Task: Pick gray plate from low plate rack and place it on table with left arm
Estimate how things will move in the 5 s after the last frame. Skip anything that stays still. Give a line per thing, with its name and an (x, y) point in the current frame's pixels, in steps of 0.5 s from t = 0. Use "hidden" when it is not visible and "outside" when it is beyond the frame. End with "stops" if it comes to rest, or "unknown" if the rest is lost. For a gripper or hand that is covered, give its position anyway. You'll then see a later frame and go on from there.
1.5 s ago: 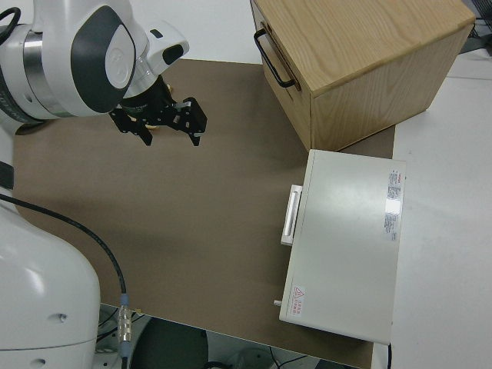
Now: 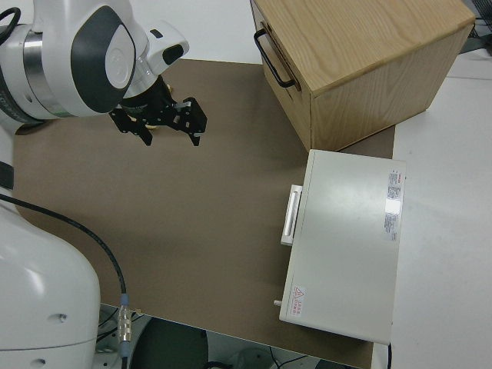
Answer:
gray plate: hidden hidden hidden hidden hidden hidden hidden (0, 177) (12, 185) (26, 195) (30, 199)

